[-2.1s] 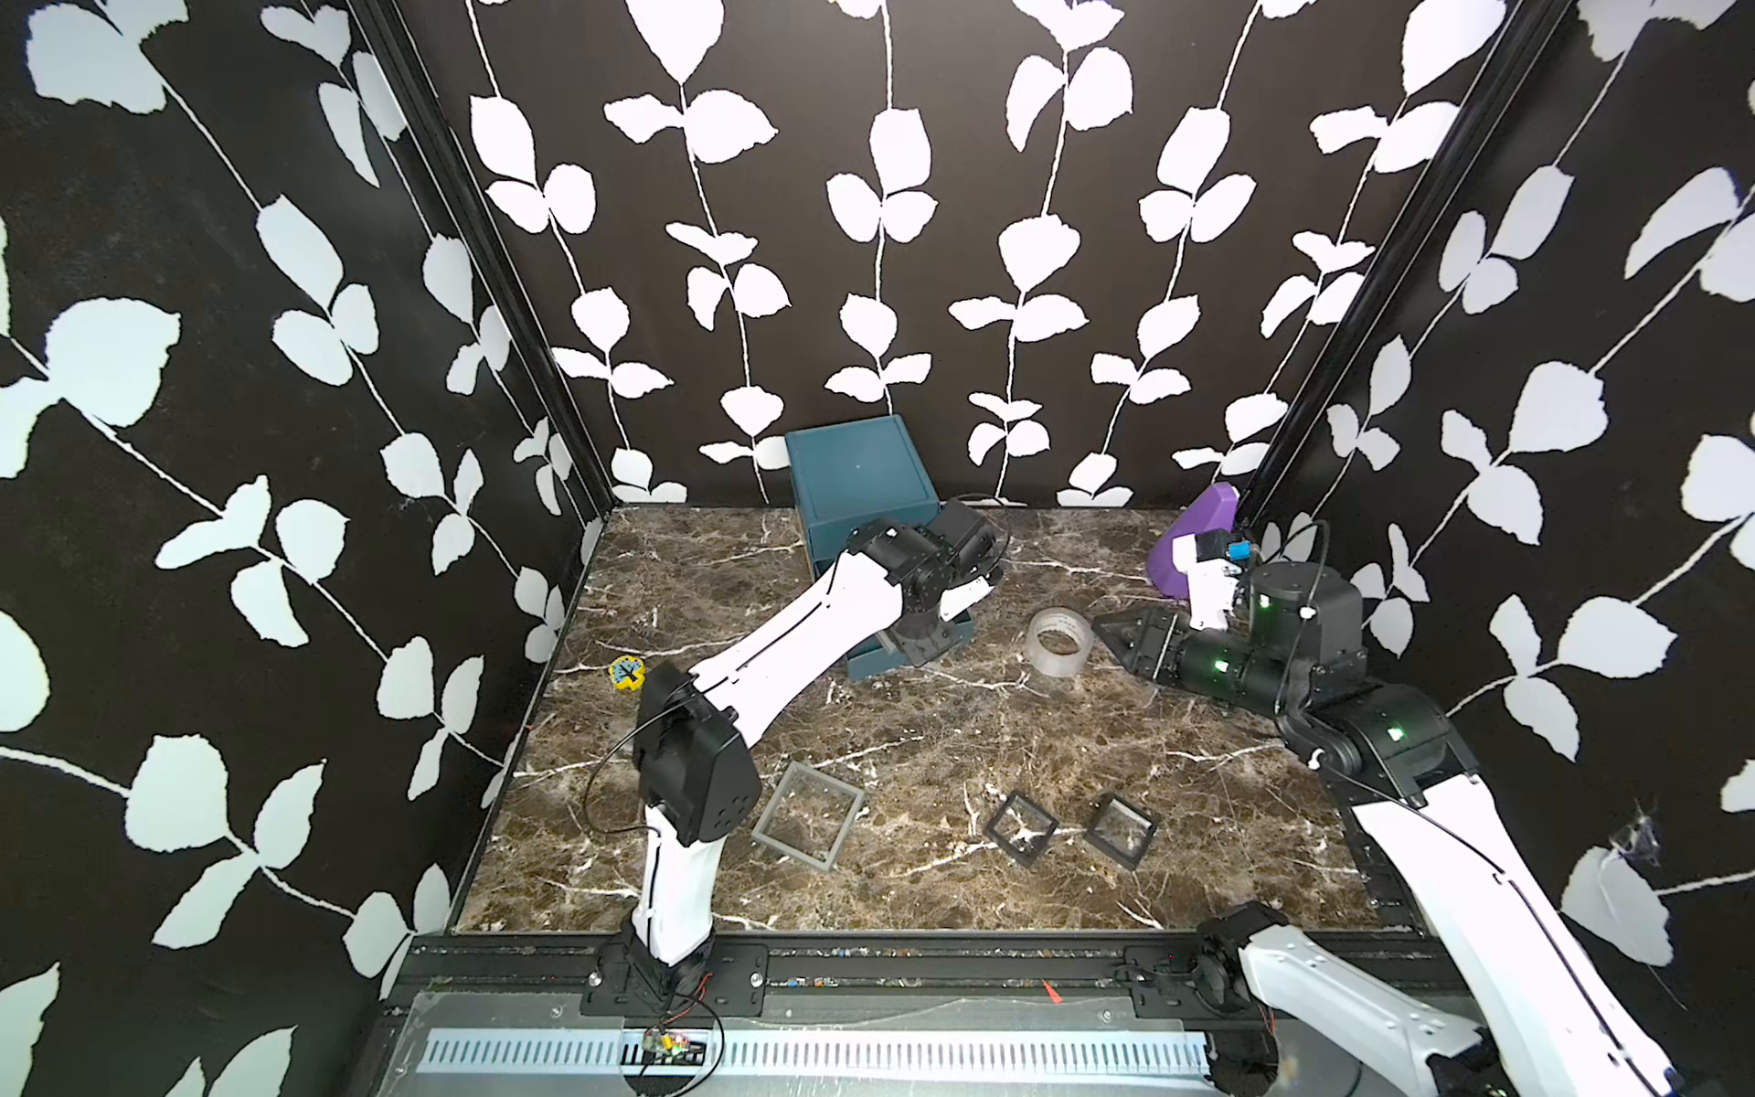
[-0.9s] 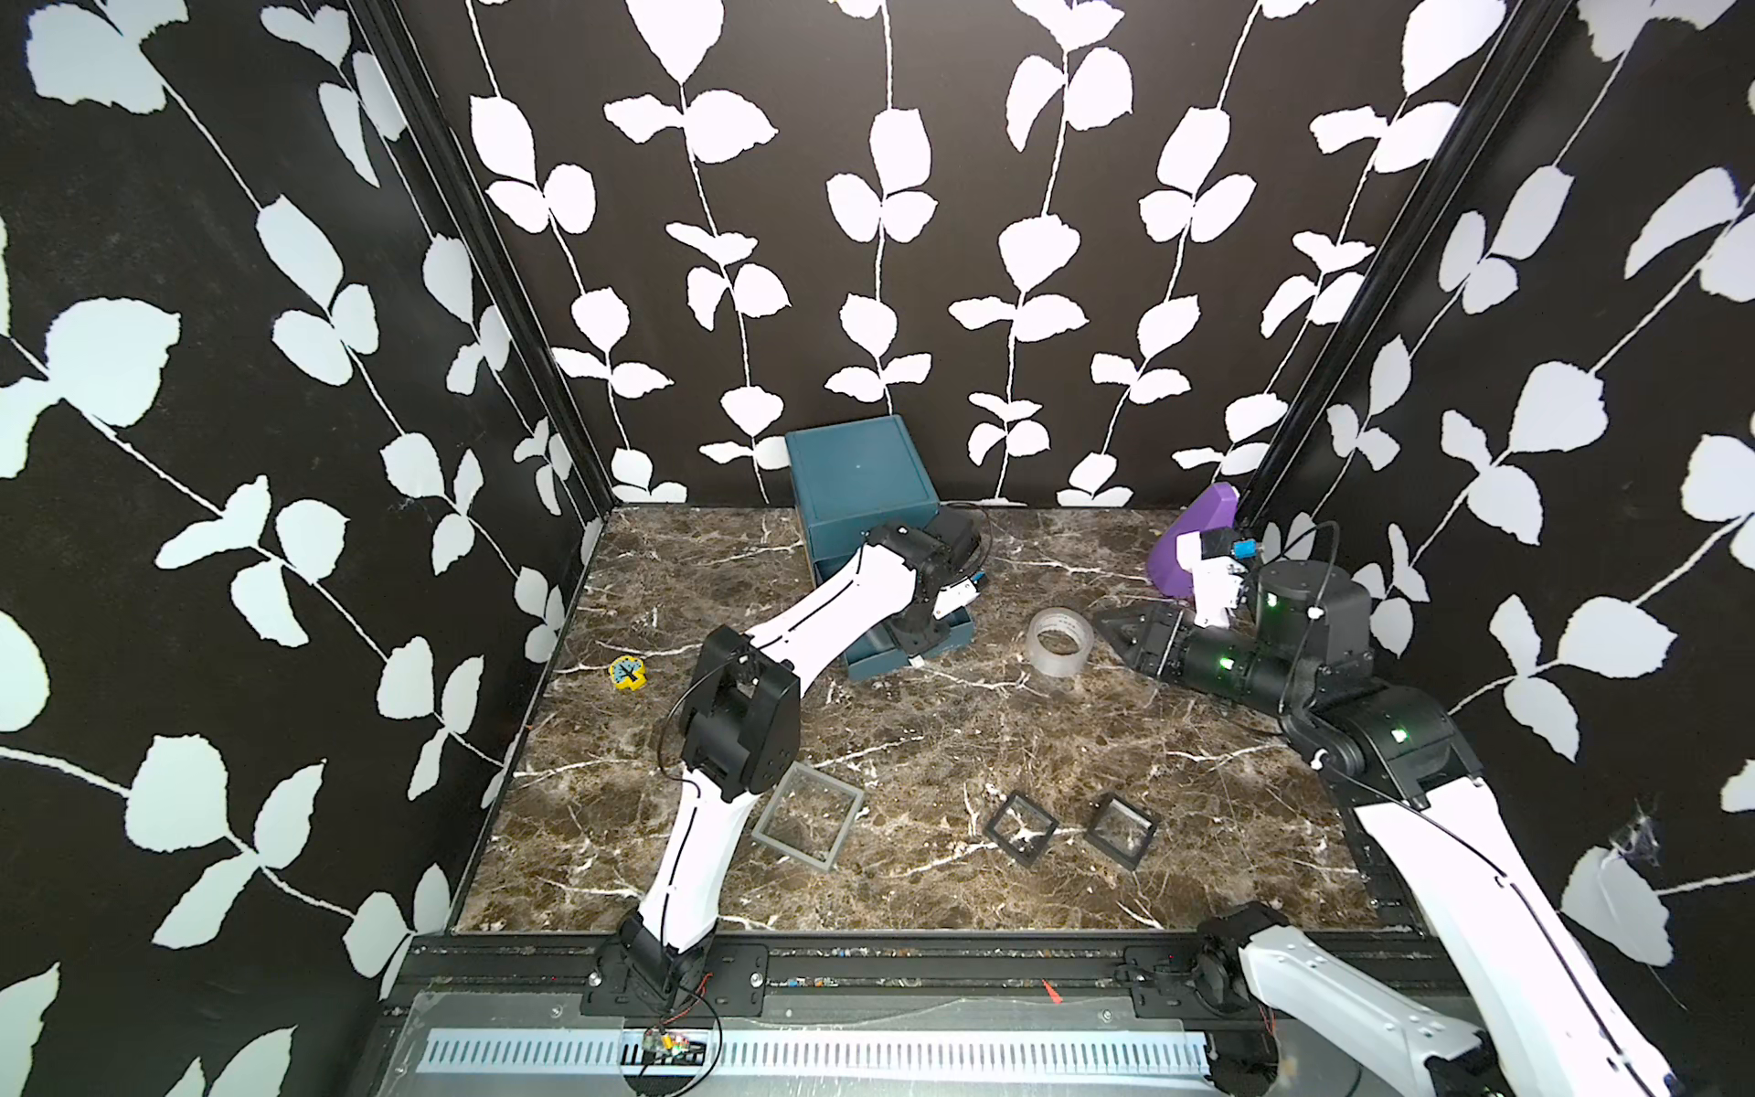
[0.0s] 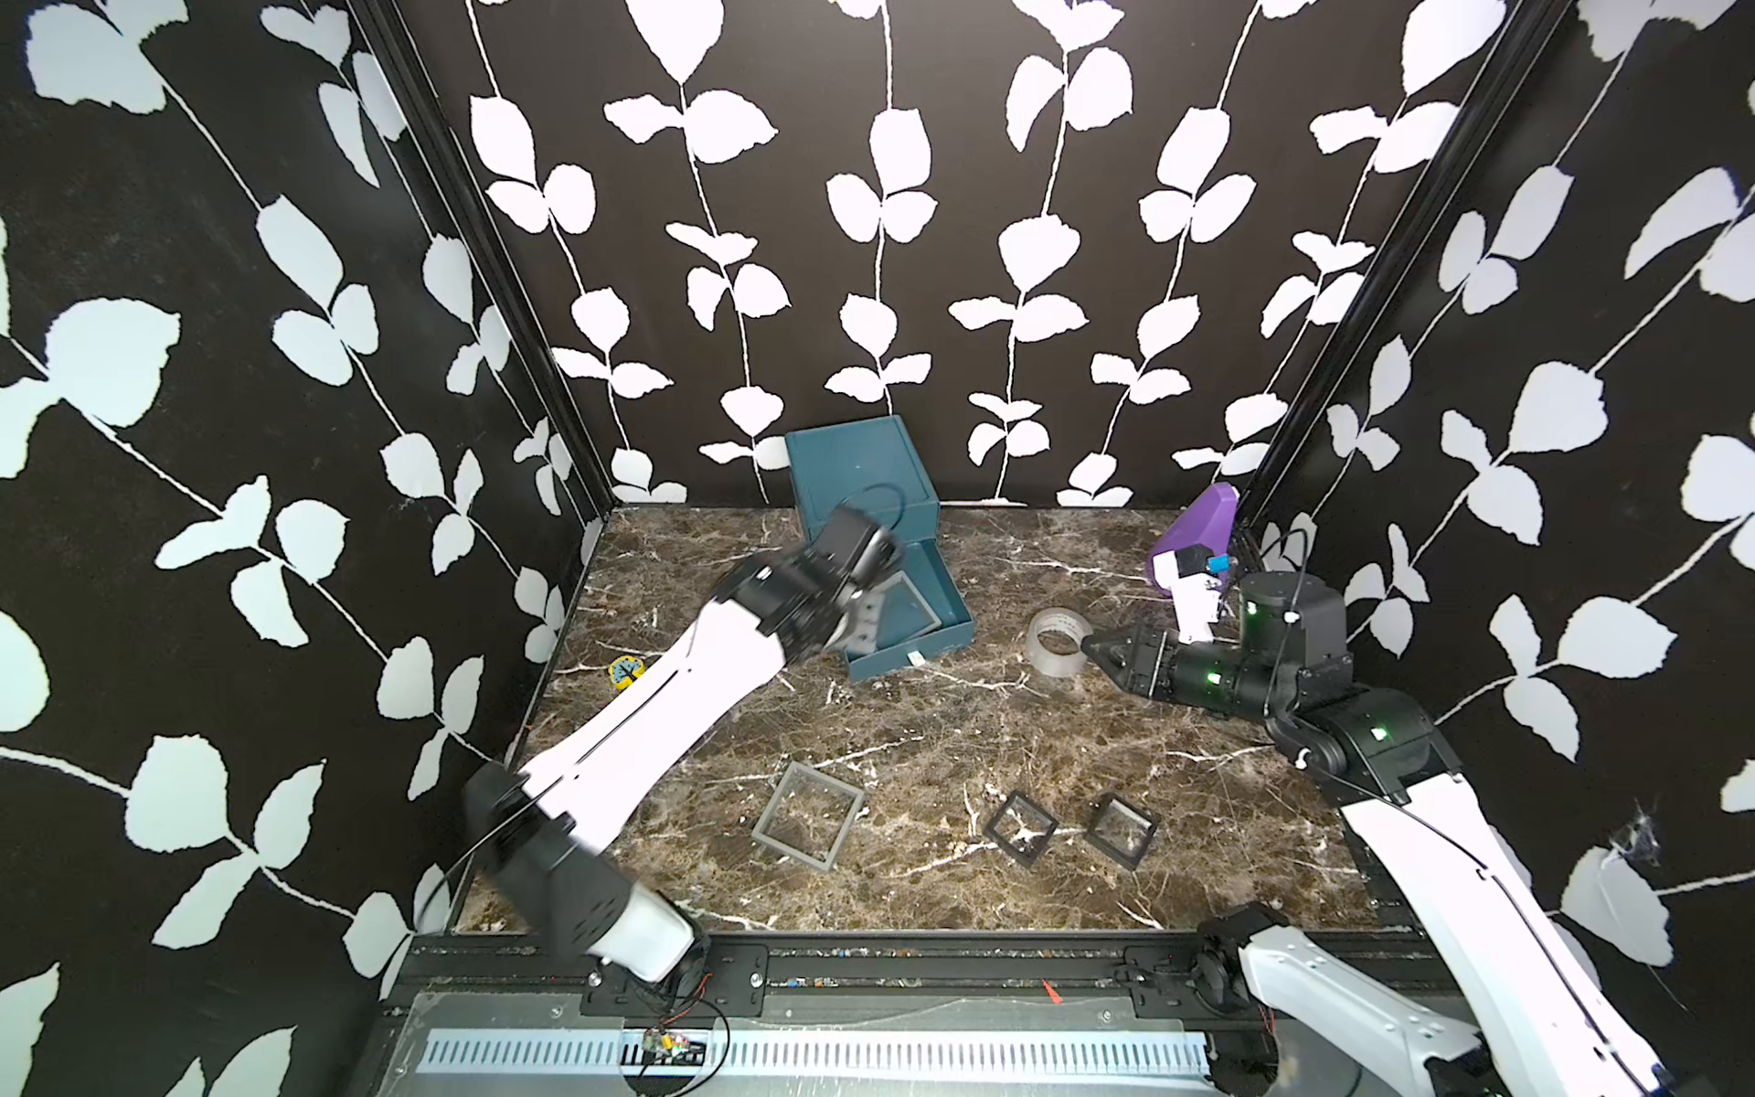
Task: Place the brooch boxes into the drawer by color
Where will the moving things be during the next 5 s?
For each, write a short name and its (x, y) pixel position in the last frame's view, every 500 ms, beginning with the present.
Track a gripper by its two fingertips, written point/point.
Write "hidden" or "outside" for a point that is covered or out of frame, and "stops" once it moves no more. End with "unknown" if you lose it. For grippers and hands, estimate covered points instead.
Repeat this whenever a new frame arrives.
white square brooch box: (809, 815) (809, 815) (809, 815) (809, 815) (811, 815) (813, 806) (821, 776) (834, 686) (872, 611) (886, 597) (888, 599)
robot's left gripper: (831, 615)/(856, 619) (758, 778)/(785, 778) (756, 802)/(781, 802) (763, 805)/(784, 806) (772, 802)/(781, 802) (779, 803)/(780, 803) (781, 796)/(782, 796) (792, 698)/(793, 697) (829, 621)/(830, 621) (850, 604)/(851, 604) (854, 608)/(854, 608)
robot's right gripper: (1083, 643)/(1100, 647) (1076, 667)/(1093, 670) (1059, 680)/(1074, 685) (1042, 702)/(1054, 708) (1035, 701)/(1048, 706) (1034, 701)/(1047, 707) (1036, 699)/(1049, 704) (1049, 663)/(1063, 668) (1059, 624)/(1077, 627) stops

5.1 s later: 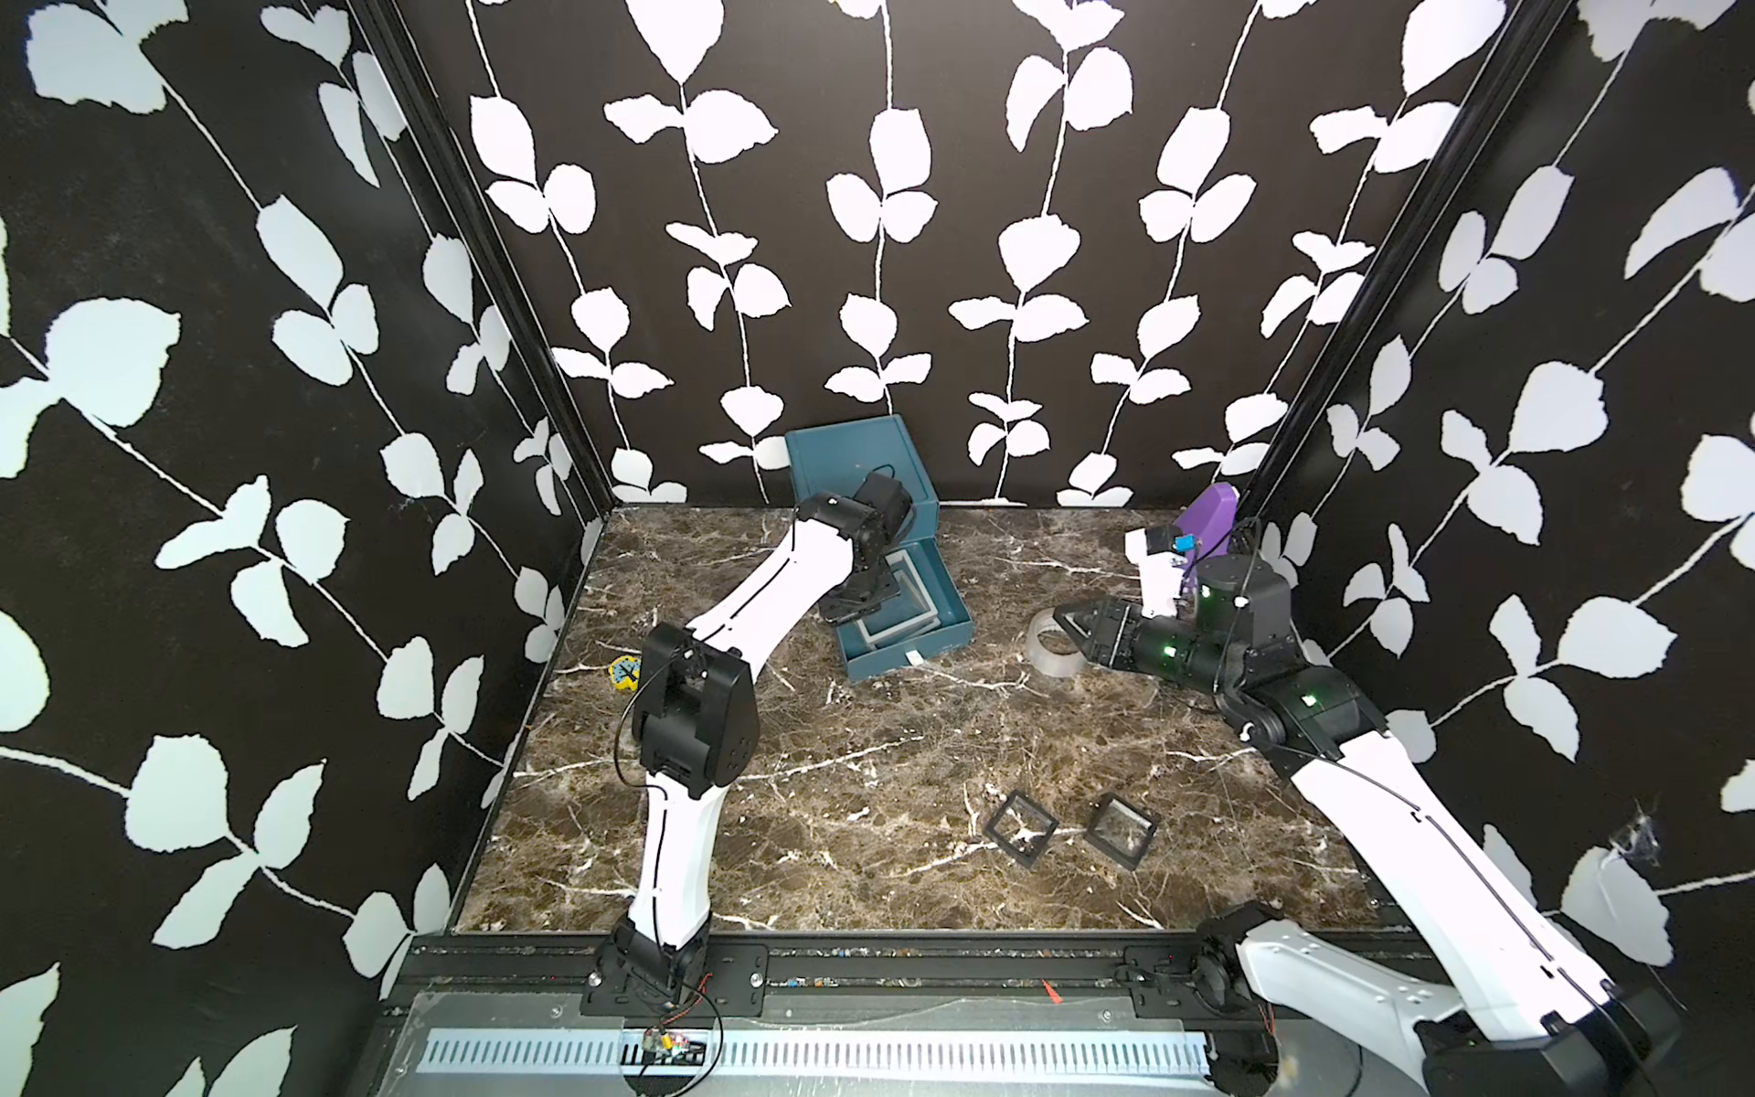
white square brooch box: (888, 609) (888, 609) (888, 609) (888, 609) (888, 609) (888, 609) (888, 609) (888, 609) (886, 603) (875, 574) (867, 557)
white square brooch box: (888, 601) (888, 606) (888, 606) (888, 606) (888, 606) (888, 606) (888, 606) (888, 606) (887, 600) (878, 571) (869, 551)
teal drawer with pull tab: (894, 609) (891, 609) (891, 609) (891, 609) (891, 609) (891, 609) (891, 609) (891, 609) (890, 604) (881, 579) (871, 557)
robot's left gripper: (855, 610)/(856, 610) (852, 613)/(869, 605) (860, 587)/(883, 576) (797, 529)/(836, 499) (794, 534)/(825, 508) (802, 524)/(819, 510) stops
robot's right gripper: (1054, 612)/(1073, 616) (1053, 612)/(1073, 617) (1047, 615)/(1066, 620) (994, 643)/(1009, 656) (980, 640)/(993, 657) (962, 645)/(974, 663) (922, 665)/(934, 684) (909, 649)/(916, 663) (909, 652)/(910, 653) (893, 610)/(893, 611) (879, 575)/(880, 576)

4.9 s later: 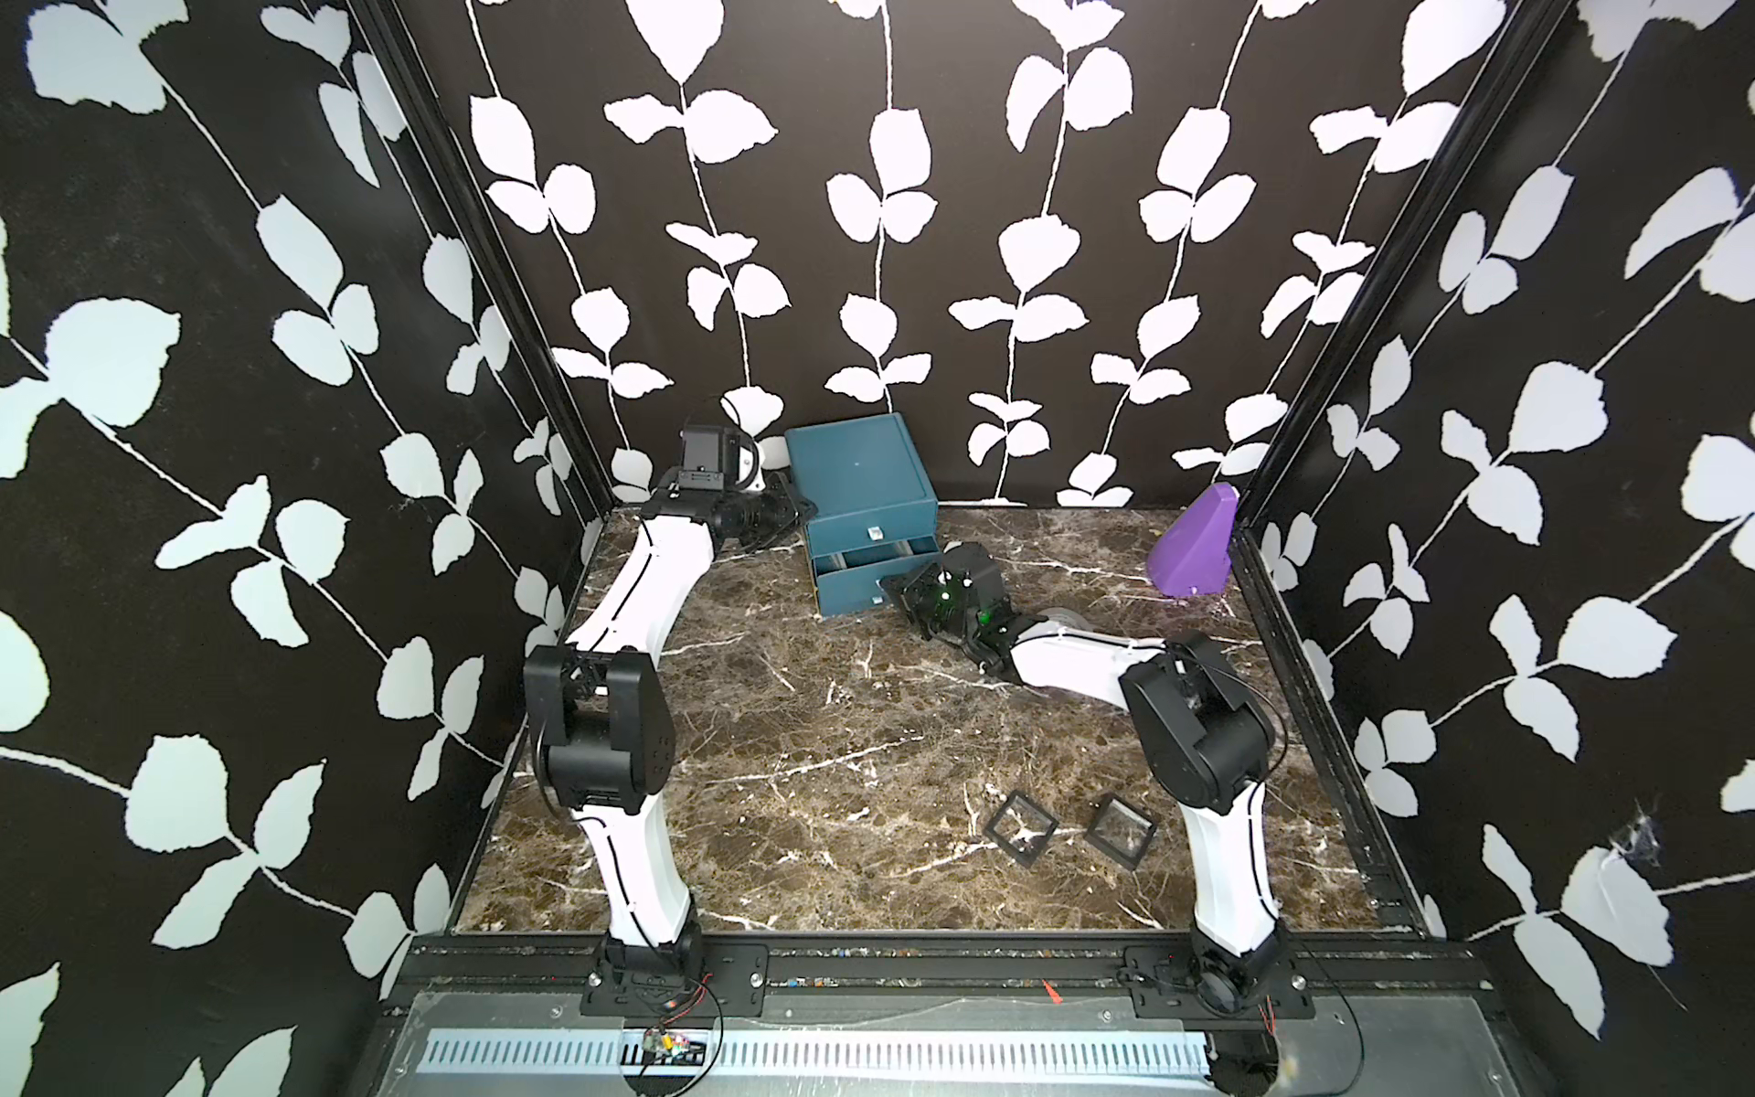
teal drawer with pull tab: hidden hidden (869, 570) (869, 570) (869, 570) (869, 570) (869, 570) (879, 592) (890, 628) (894, 641) (894, 642)
robot's right gripper: (882, 580)/(883, 581) (875, 565)/(876, 566) (874, 560)/(874, 561) (878, 558)/(891, 592) (878, 593)/(889, 621) (872, 592)/(879, 611) (878, 589)/(879, 593) (889, 607)/(889, 608) (911, 666)/(912, 667) (912, 687)/(918, 700) (944, 641)/(967, 665)

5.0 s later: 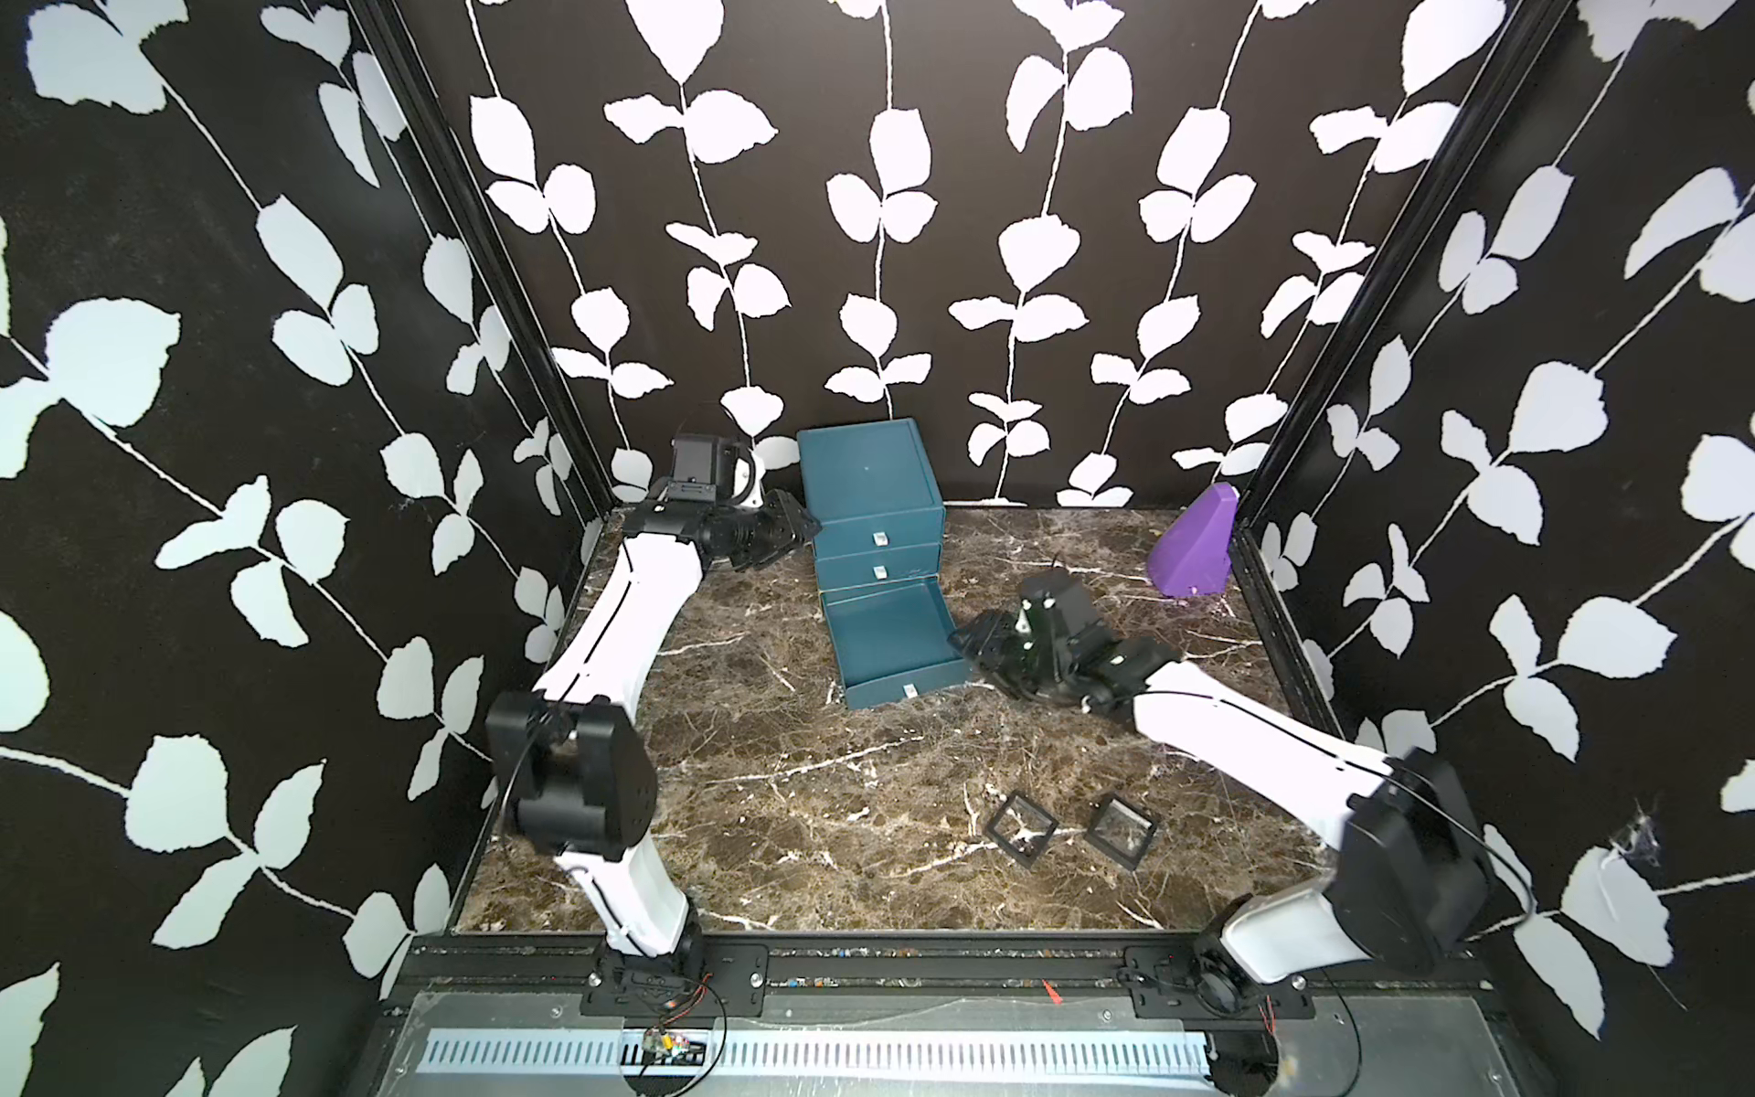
black square brooch box: (1020, 825) (1020, 825) (1020, 825) (1020, 825) (1020, 825) (1020, 828) (963, 741) (900, 646) (879, 640) (866, 654) (864, 661)
robot's left gripper: (799, 541)/(822, 527) (831, 685)/(855, 681) (830, 781)/(852, 782) (805, 800)/(829, 798) (808, 797)/(832, 795) (811, 790)/(834, 788) (812, 772)/(835, 769) (799, 712)/(822, 704) (795, 692)/(817, 682) (796, 682)/(818, 673) (799, 673)/(821, 664)
robot's right gripper: (949, 640)/(974, 663) (998, 755)/(1063, 750) (1005, 836)/(1059, 793) (1005, 854)/(1051, 802) (1003, 859)/(1048, 808) (1016, 861)/(1051, 824) (973, 782)/(1013, 752) (880, 662)/(926, 647) (858, 652)/(903, 642) (851, 667)/(894, 659) (846, 669)/(899, 661)

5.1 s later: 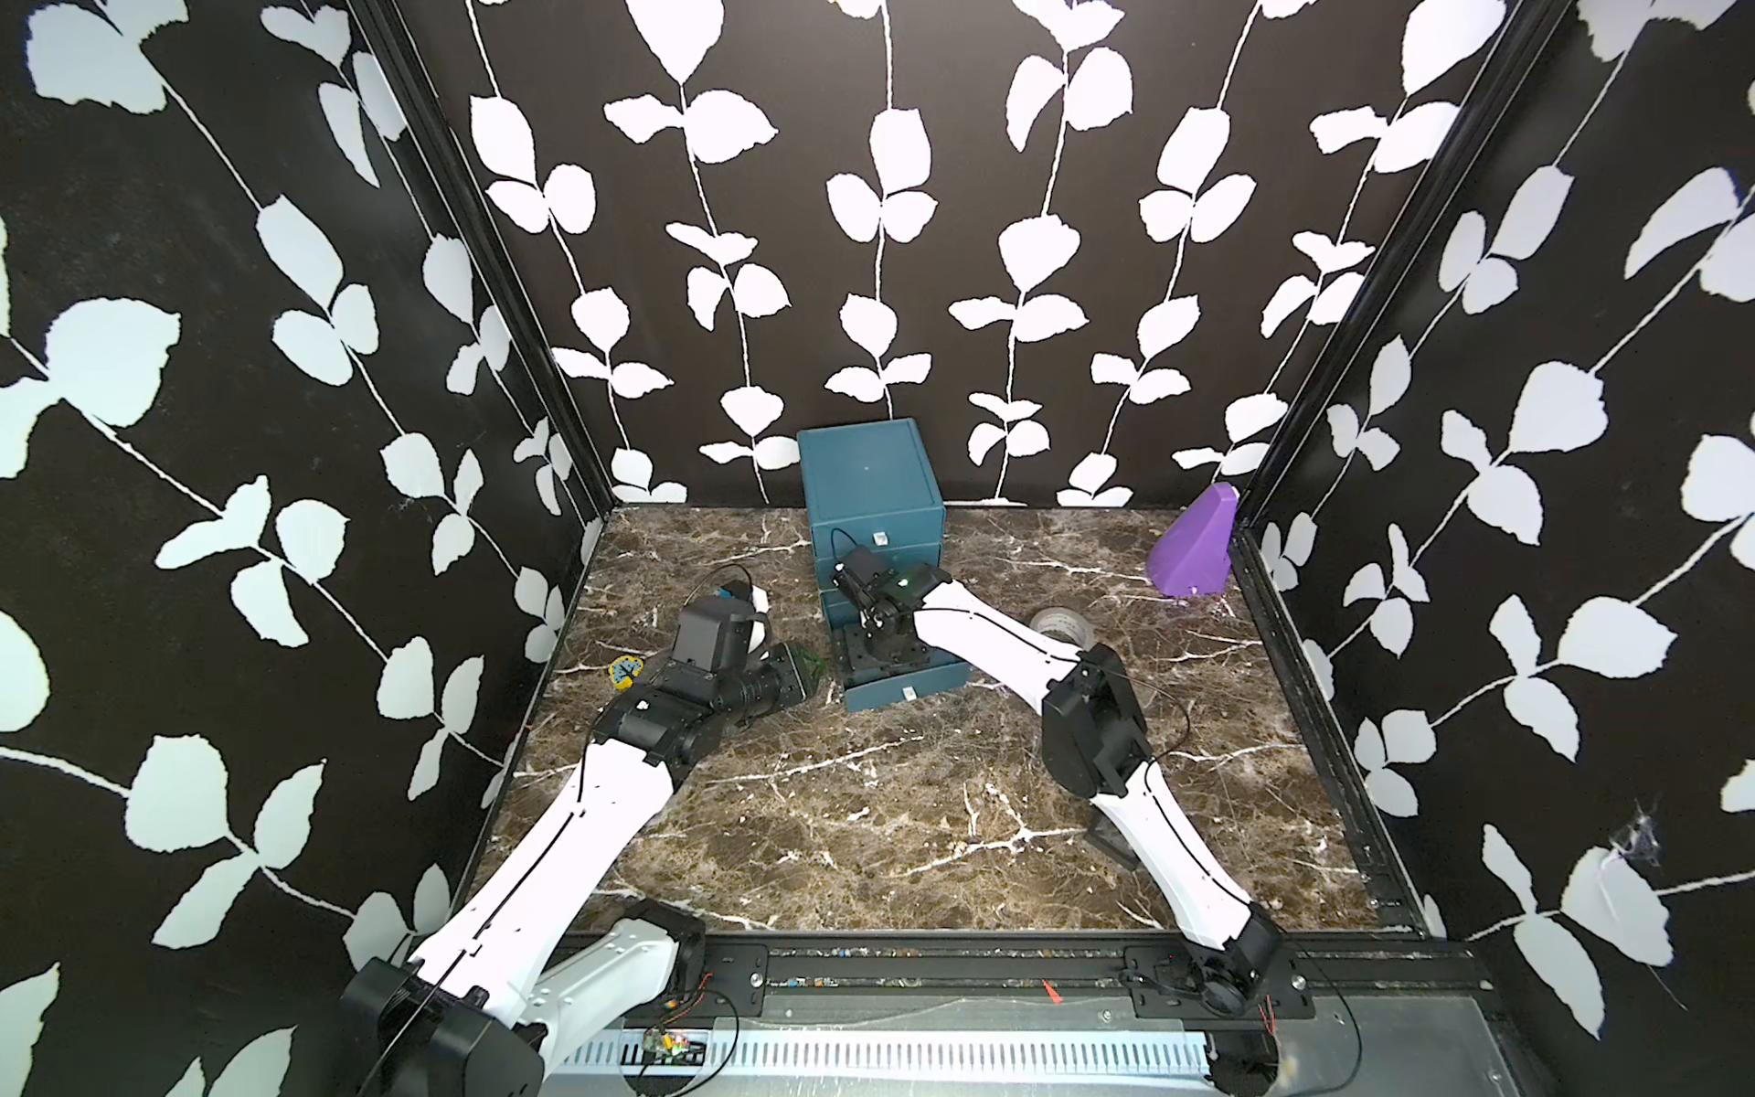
black square brooch box: (1119, 831) (1119, 831) (1119, 831) (1119, 831) (1119, 831) (1121, 831) (1071, 733) (968, 630) (928, 626) (916, 635) (910, 646)
robot's left gripper: (799, 672)/(821, 663) (825, 670)/(848, 665) (893, 694)/(917, 696) (908, 688)/(931, 691) (924, 692)/(947, 695) (926, 689)/(949, 692) (879, 655)/(902, 651) (809, 626)/(831, 616) (790, 624)/(812, 612) stops
robot's right gripper: (846, 665)/(899, 658) (951, 626)/(1010, 639) (1102, 771)/(1170, 821) (1097, 815)/(1163, 864) (1088, 812)/(1148, 856) (1098, 823)/(1144, 856) (1042, 722)/(1091, 739) (935, 637)/(983, 636) (904, 642)/(948, 635) (896, 650)/(939, 641) (892, 655)/(934, 646)

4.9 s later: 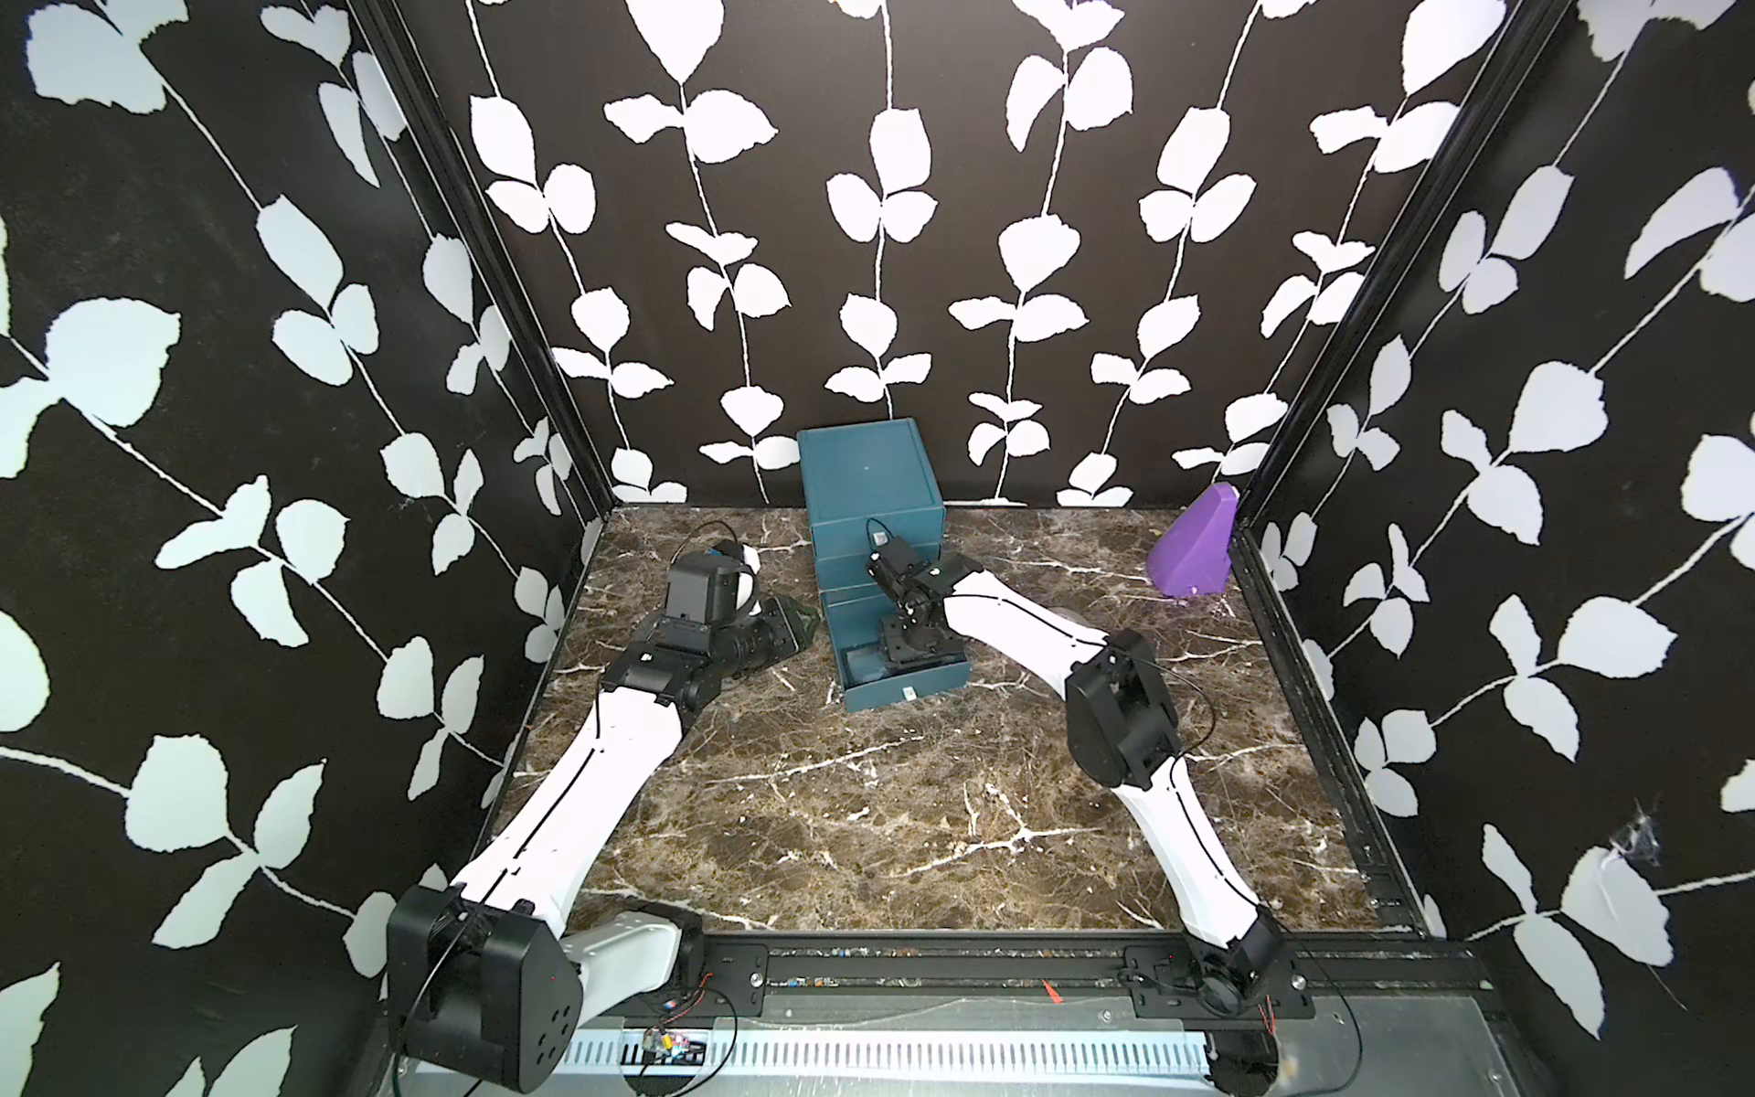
black square brooch box: (864, 661) (864, 661) (864, 661) (864, 661) (864, 661) (864, 661) (861, 652) (857, 639) (852, 621) (847, 597) hidden
black square brooch box: (910, 644) (910, 650) (910, 650) (910, 650) (910, 650) (910, 650) (908, 641) (903, 628) (899, 610) (893, 588) hidden
teal drawer with pull tab: (894, 642) (894, 642) (894, 642) (894, 642) (894, 642) (894, 642) (892, 635) (889, 625) (885, 610) (880, 591) (876, 577)
robot's left gripper: (795, 628)/(817, 617) (797, 629)/(819, 618) (797, 629)/(824, 615) (789, 554)/(820, 534) (803, 509)/(830, 489) (809, 515)/(827, 503) stops
robot's right gripper: (893, 656)/(935, 647) (890, 655)/(939, 646) (899, 636)/(948, 629) (914, 662)/(948, 680) (914, 695)/(933, 720) (909, 684)/(923, 709) (906, 683)/(914, 698) (898, 668)/(901, 676) (893, 647)/(893, 648) (886, 619)/(886, 620) (878, 597)/(879, 598)

